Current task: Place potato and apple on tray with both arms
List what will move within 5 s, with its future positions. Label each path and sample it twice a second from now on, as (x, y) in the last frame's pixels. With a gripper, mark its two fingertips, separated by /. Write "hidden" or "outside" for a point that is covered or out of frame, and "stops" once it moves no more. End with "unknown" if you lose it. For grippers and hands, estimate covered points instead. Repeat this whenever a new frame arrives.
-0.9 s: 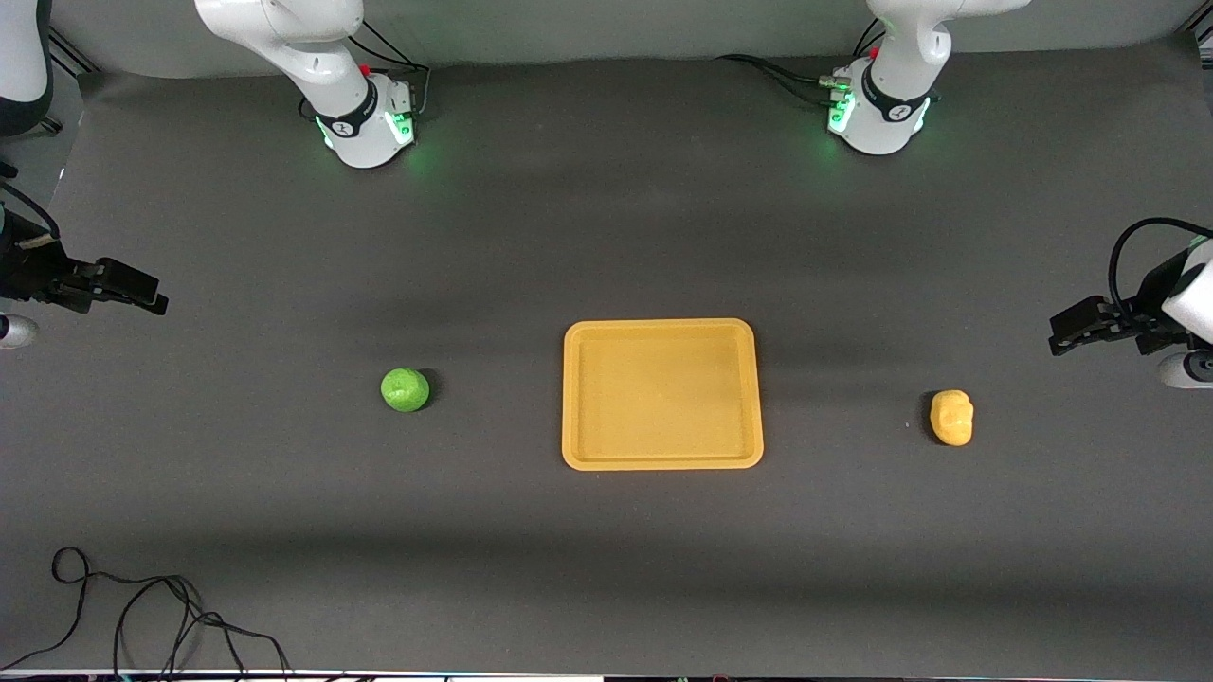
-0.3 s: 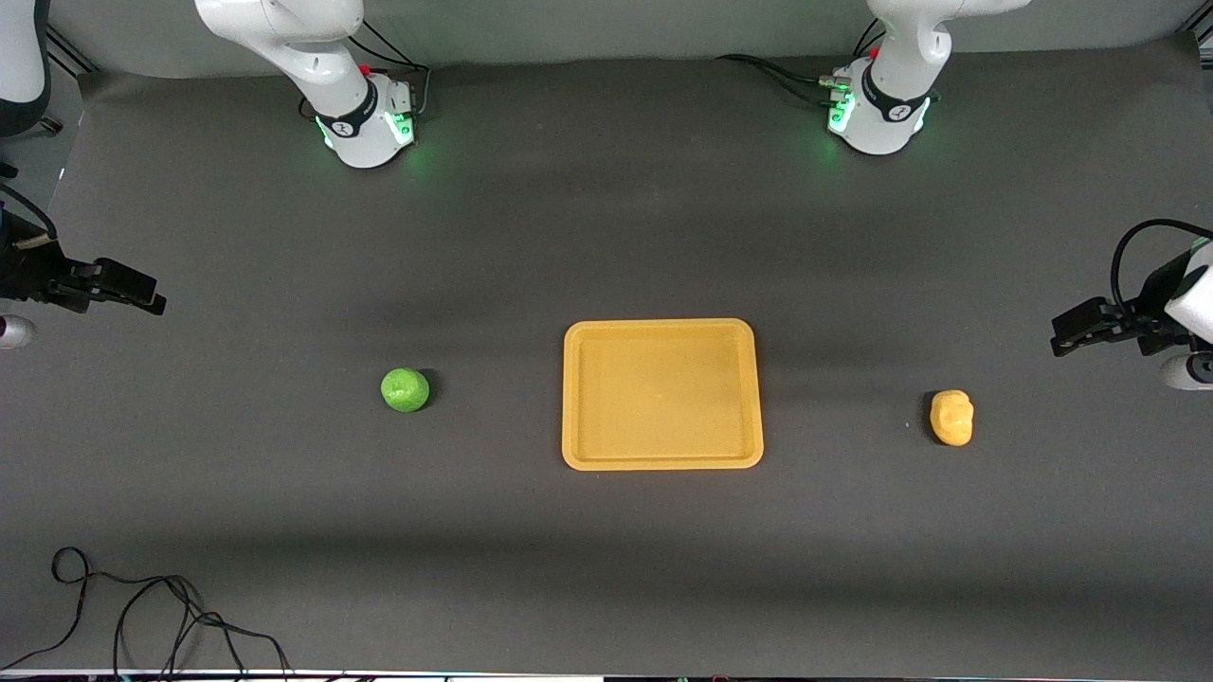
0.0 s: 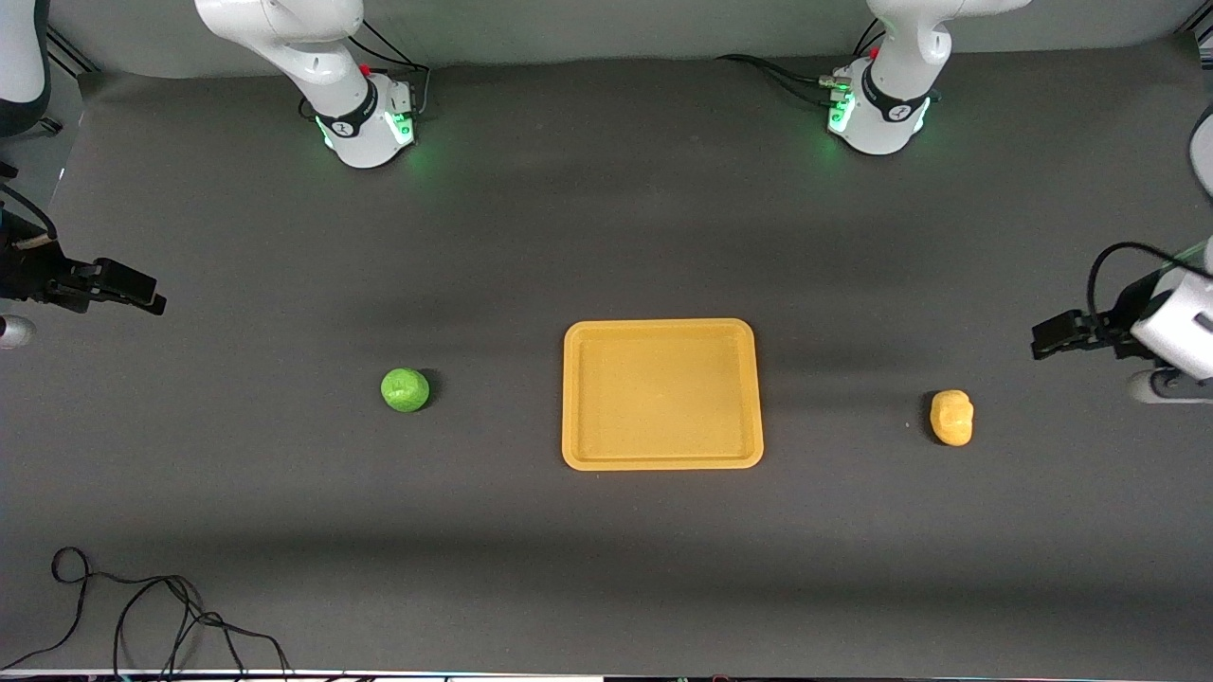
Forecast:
yellow potato: (951, 417) (951, 417) (951, 417) (952, 417) (961, 411) hidden hidden hidden hidden (726, 383) (726, 383)
robot's left gripper: (1038, 353)/(1113, 351) (966, 375)/(1026, 374) (933, 388)/(985, 388) (929, 411)/(975, 416) (946, 410)/(978, 414) (838, 416)/(872, 412) (734, 384)/(764, 381) (699, 378)/(729, 377) (715, 386)/(745, 384) (722, 403)/(776, 394) (883, 378)/(949, 364)
robot's right gripper: (90, 306)/(160, 308) (91, 306)/(160, 308) (91, 307)/(161, 306) (91, 307)/(161, 306) (91, 307)/(162, 306) (92, 307)/(162, 306) (94, 308)/(164, 307) (149, 326)/(220, 319) (253, 319)/(323, 314) (311, 364)/(371, 361) (366, 386)/(416, 383)

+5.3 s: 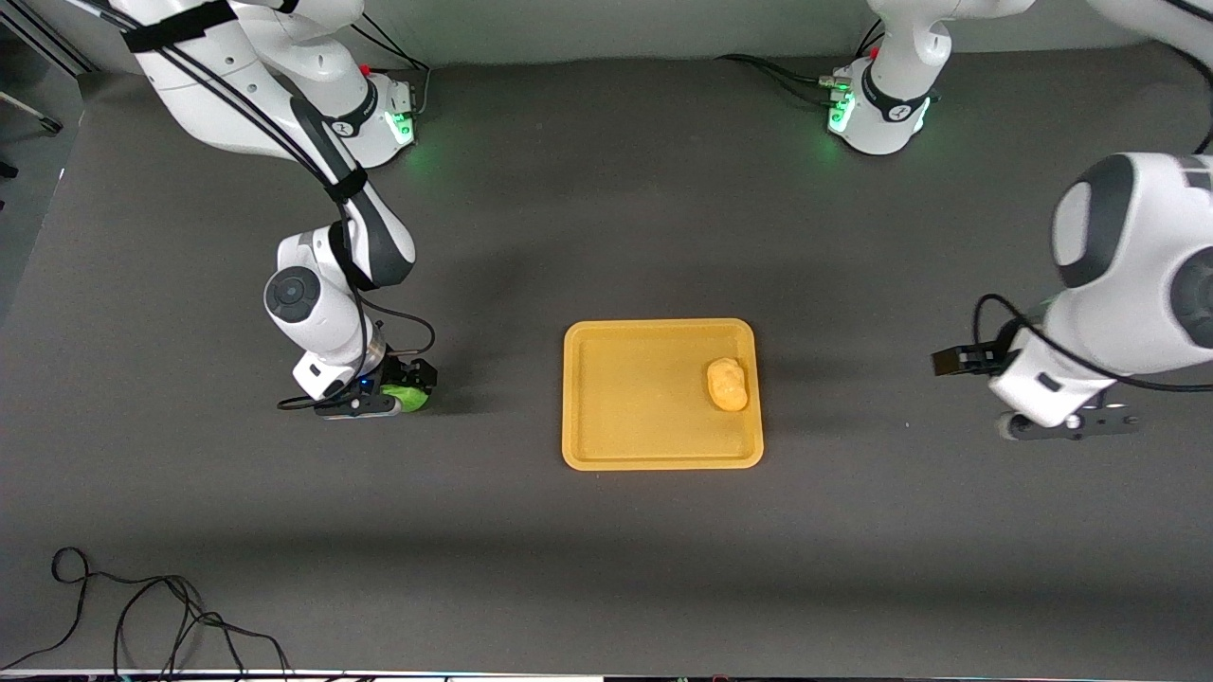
green apple: (404, 388) (393, 395) (441, 394) (531, 388) (621, 382) (644, 385) stops
robot's left gripper: (948, 367)/(1018, 361) (1014, 348)/(1087, 345) (1036, 319)/(1117, 317) (1041, 300)/(1122, 298) stops
robot's right gripper: (378, 393)/(426, 390) (383, 405)/(421, 403) (345, 392)/(391, 391) (503, 349)/(550, 354) (616, 366)/(658, 371) (624, 388)/(663, 392) (614, 381)/(665, 387) (514, 366)/(577, 378) (303, 348)/(379, 345) (118, 312)/(194, 307) (83, 307)/(157, 306)

